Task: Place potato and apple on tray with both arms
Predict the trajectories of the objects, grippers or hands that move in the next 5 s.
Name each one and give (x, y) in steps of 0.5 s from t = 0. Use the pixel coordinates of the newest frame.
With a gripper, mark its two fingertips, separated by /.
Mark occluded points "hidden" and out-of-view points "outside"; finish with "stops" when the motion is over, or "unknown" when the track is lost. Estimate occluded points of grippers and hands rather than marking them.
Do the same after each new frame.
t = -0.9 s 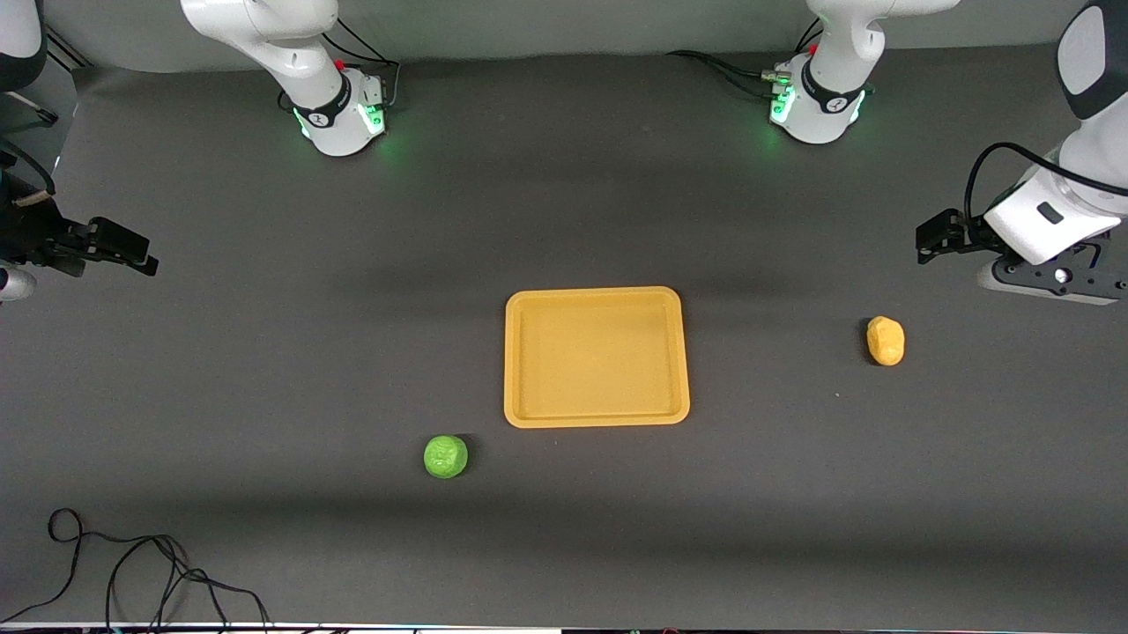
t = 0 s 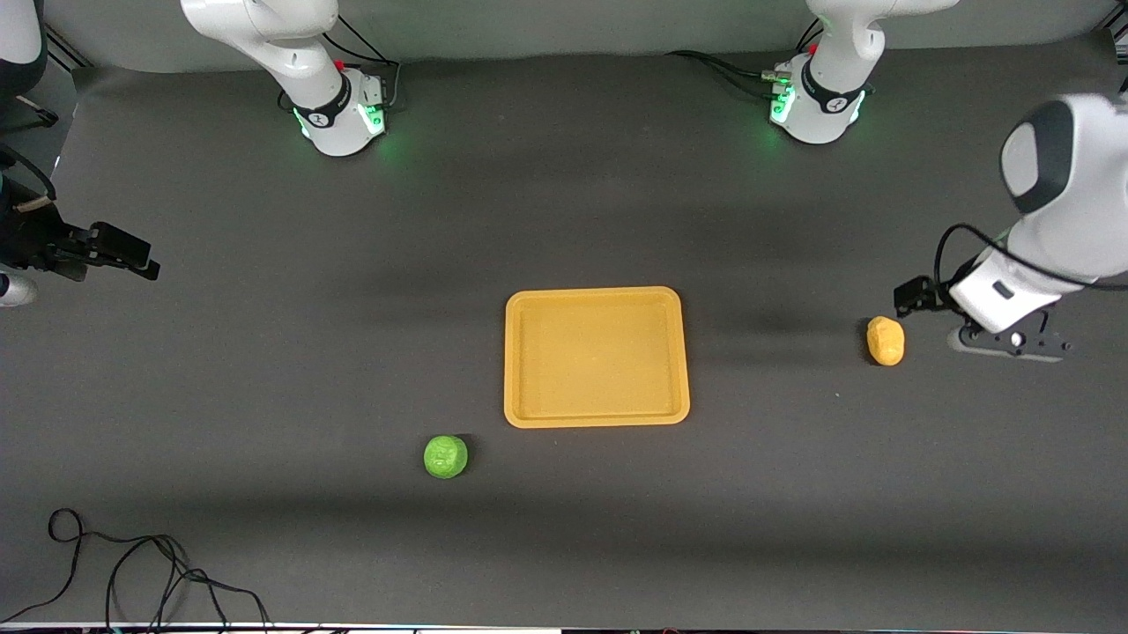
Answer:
yellow potato: (885, 340) (885, 340) (885, 340) hidden hidden hidden (654, 349) stops
green apple: (446, 456) (446, 456) (446, 456) (446, 456) (446, 456) (446, 456) (440, 456) (383, 422) (351, 346) hidden hidden
robot's left gripper: (901, 314)/(964, 320) (858, 357)/(908, 362) (867, 343)/(916, 348) (879, 337)/(906, 340) (757, 345)/(786, 345) (657, 334)/(684, 334) (641, 351)/(667, 352) (640, 355)/(677, 357) (737, 377)/(792, 376) (904, 347)/(971, 353) (951, 290)/(1025, 296)
robot's right gripper: (88, 275)/(155, 274) (122, 306)/(188, 302) (270, 389)/(334, 391) (367, 414)/(427, 417) (398, 461)/(449, 464) (415, 466)/(462, 468) (422, 463)/(454, 465) (366, 438)/(404, 440) (319, 347)/(361, 349) (458, 295)/(499, 299) (571, 315)/(608, 318)

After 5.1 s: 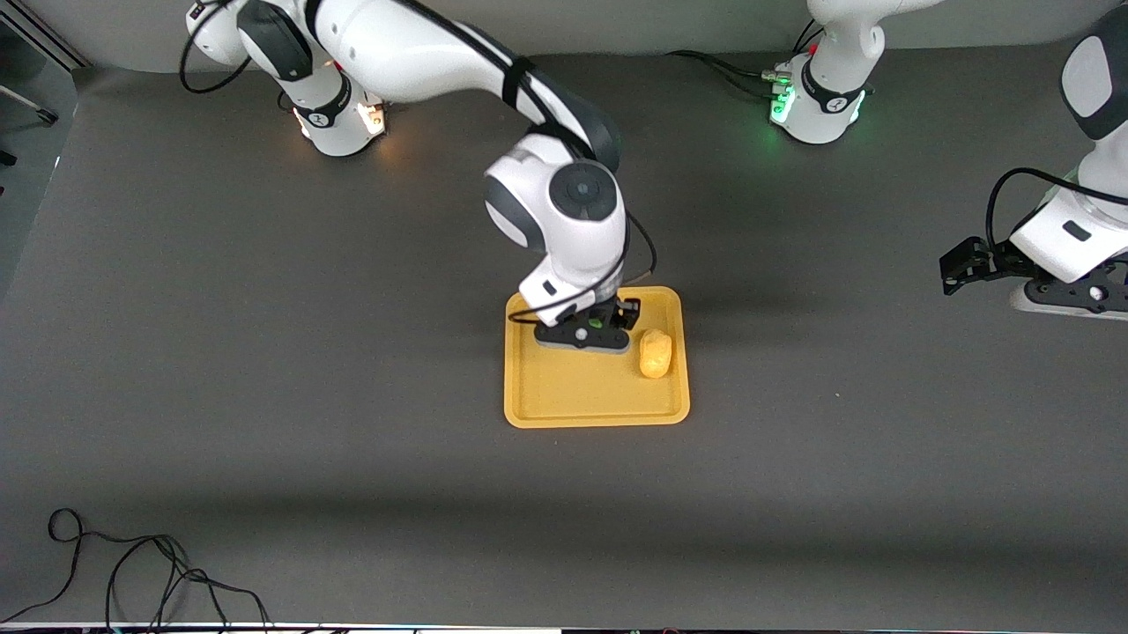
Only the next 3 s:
robot's left gripper: (949, 289)/(1022, 295) (958, 287)/(1030, 292) (977, 278)/(1049, 282) (964, 277)/(1033, 283) (961, 278)/(1030, 284) stops
robot's right gripper: (574, 331)/(609, 334) (563, 355)/(594, 357) (557, 360)/(598, 364) (527, 308)/(586, 317) (360, 267)/(430, 277) (129, 263)/(201, 264) (62, 266)/(130, 267)

